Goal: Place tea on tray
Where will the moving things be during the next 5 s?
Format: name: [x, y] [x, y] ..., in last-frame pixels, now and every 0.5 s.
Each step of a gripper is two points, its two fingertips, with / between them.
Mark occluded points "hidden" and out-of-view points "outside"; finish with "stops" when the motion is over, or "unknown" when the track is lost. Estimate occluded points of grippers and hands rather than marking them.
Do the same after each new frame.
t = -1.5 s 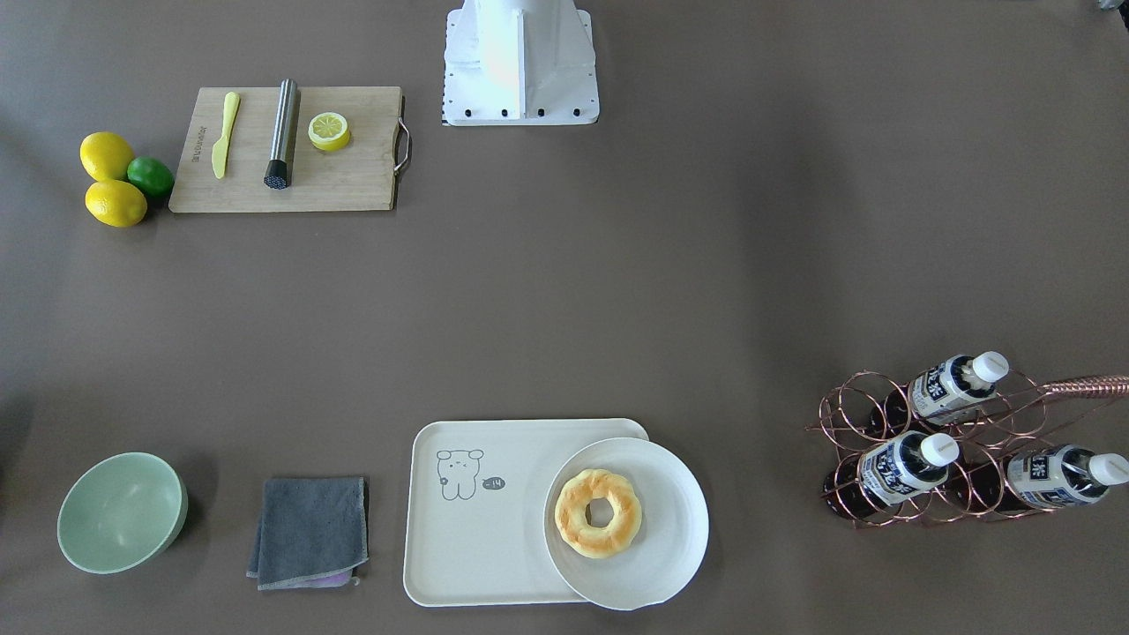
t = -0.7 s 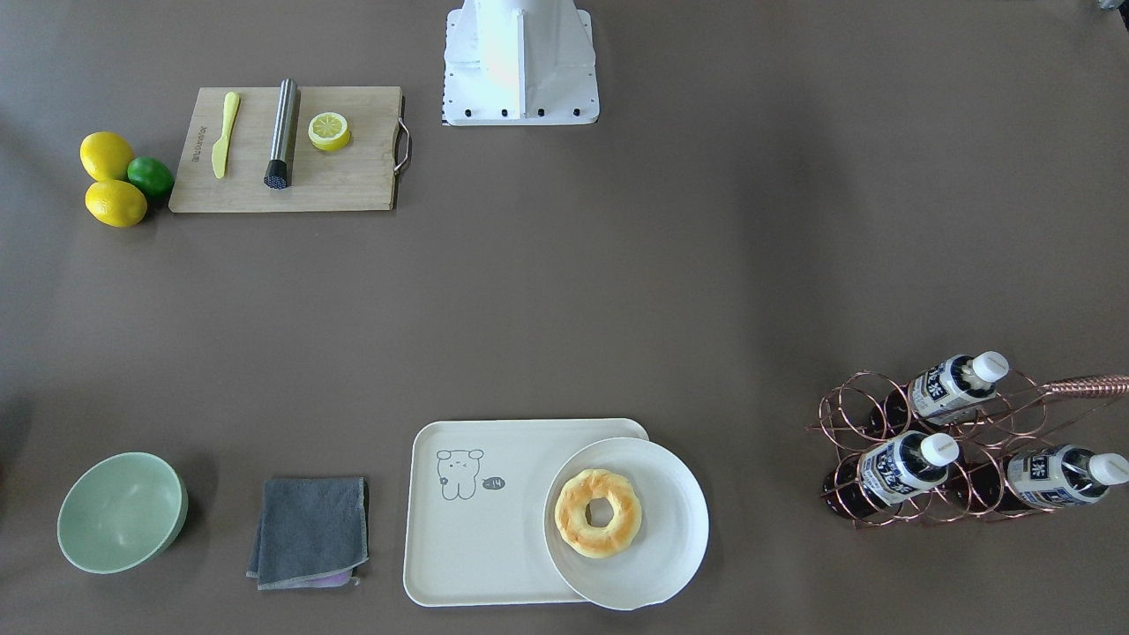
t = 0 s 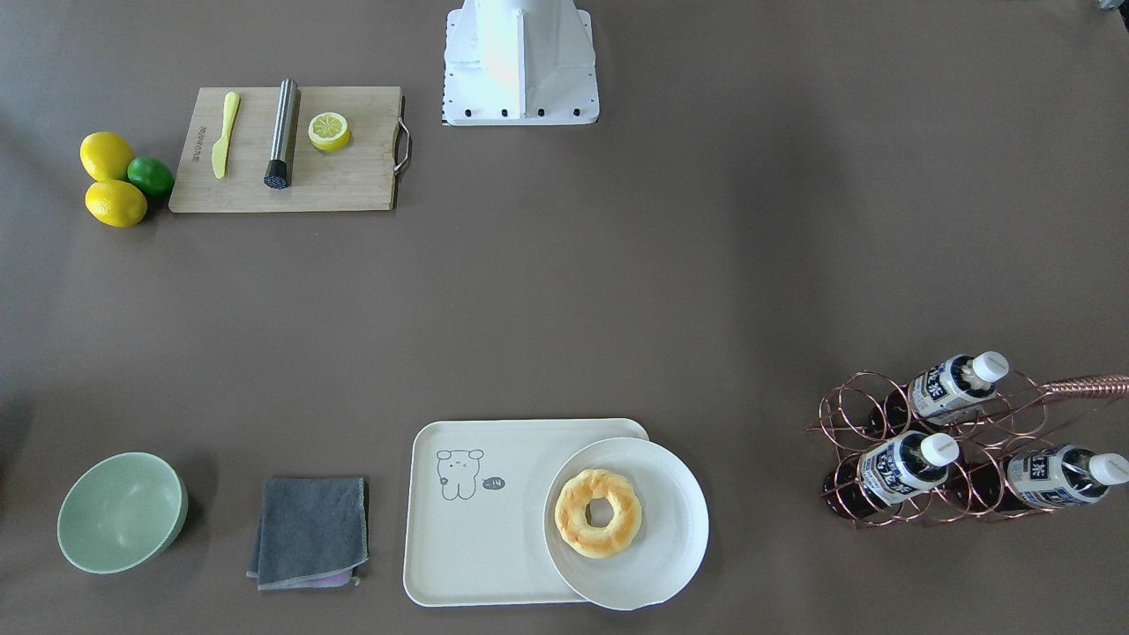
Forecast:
robot's left gripper: outside outside outside outside outside outside/[1108, 233] [1115, 286]/[1032, 280] [1052, 351]/[978, 345] [1042, 381]/[973, 375] [1026, 392]/[959, 386] [1018, 388]/[953, 381]

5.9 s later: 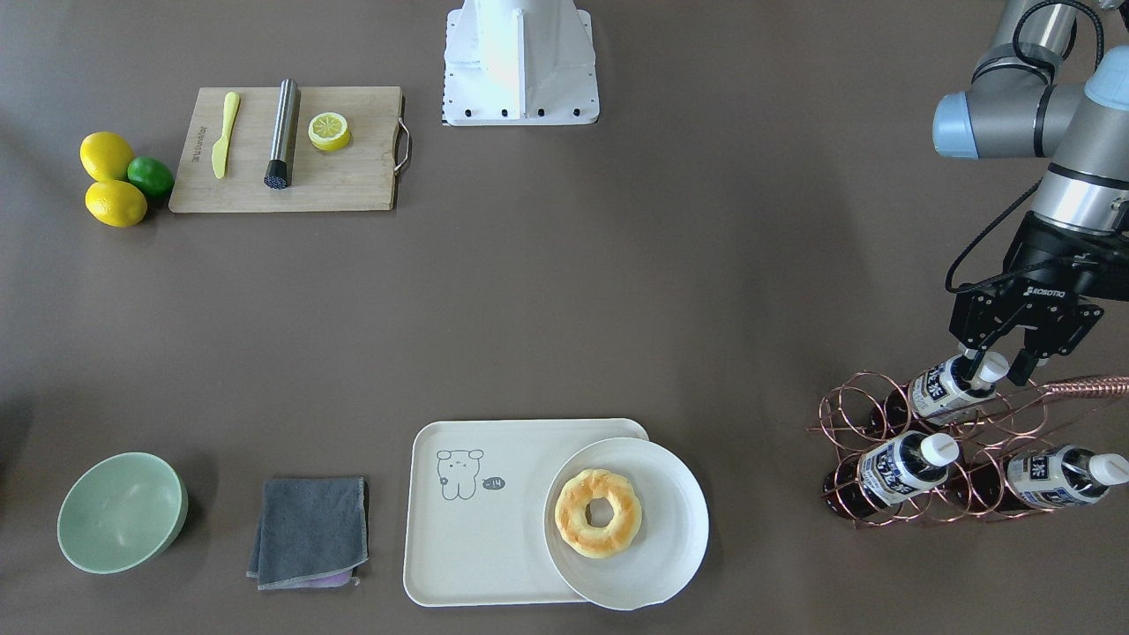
dark tea bottle with white cap: [937, 393] [957, 383] [976, 372] [952, 355] [838, 326] [724, 296] [607, 271] [543, 258] stops
dark tea bottle with white cap: [1041, 478] [1038, 471] [1034, 465] [1031, 460] stops
robot's left gripper: [1018, 381]/[961, 374] [1001, 382]/[973, 378] [1040, 377]/[1010, 373] [1091, 325]/[1059, 319] [1048, 263]/[1012, 255] [815, 264]/[783, 256] [612, 248]/[585, 239] [548, 229]/[523, 221] [542, 229]/[518, 221] [546, 232]/[521, 225] [573, 220]/[503, 198]

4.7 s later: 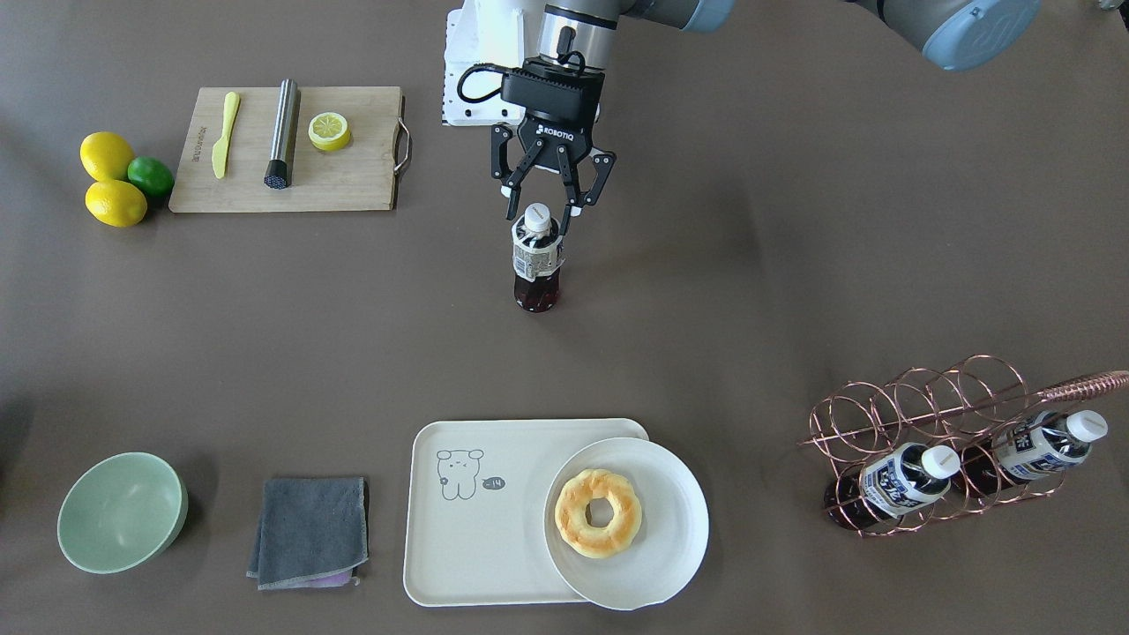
robot's left gripper: [554, 233]/[517, 222] [587, 213]/[513, 189] [763, 215]/[681, 188] [992, 204]/[909, 190] outside/[1108, 187] outside stops
robot's right gripper: outside outside outside [63, 267]/outside [382, 251]/[300, 268] [531, 199]/[452, 206] [579, 211]/[505, 212] [584, 221]/[515, 220] [573, 230]/[510, 230] [565, 231]/[515, 231] [551, 238]/[525, 239]

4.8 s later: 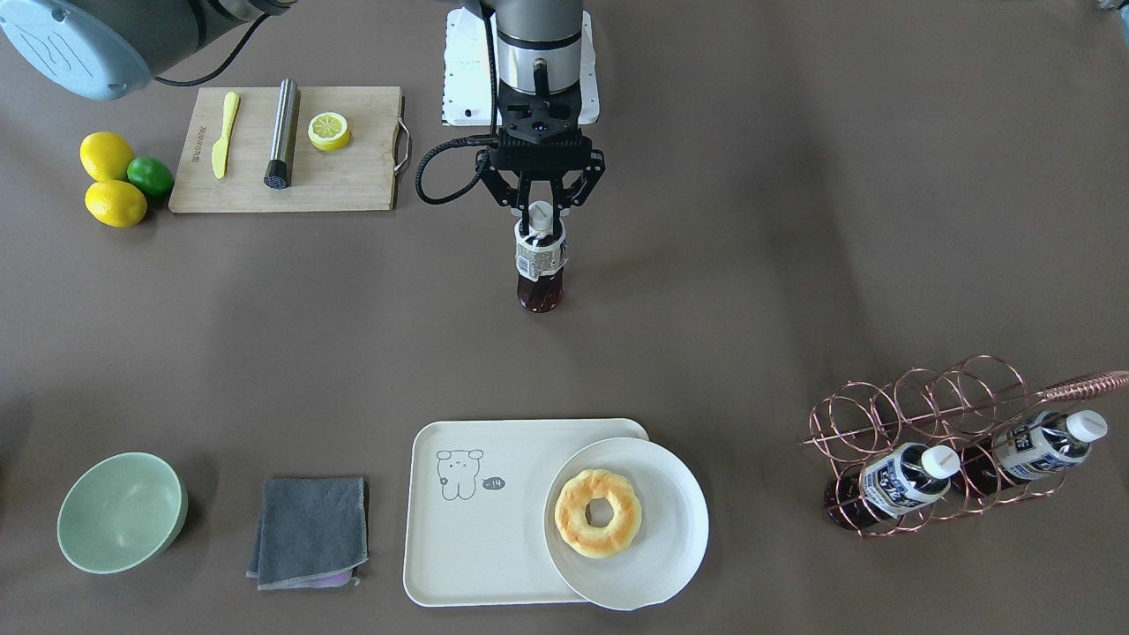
dark tea bottle with white cap: [540, 259] [495, 310] [463, 440] [463, 476] [467, 497] stops
robot's right gripper: [554, 232]/[530, 232] [510, 281]/[482, 281] [469, 419]/[437, 418] [448, 496]/[415, 495] [462, 499]/[432, 498] [465, 499]/[435, 498] [487, 499]/[415, 500] [375, 423]/[278, 428] [121, 300]/[24, 307] outside outside

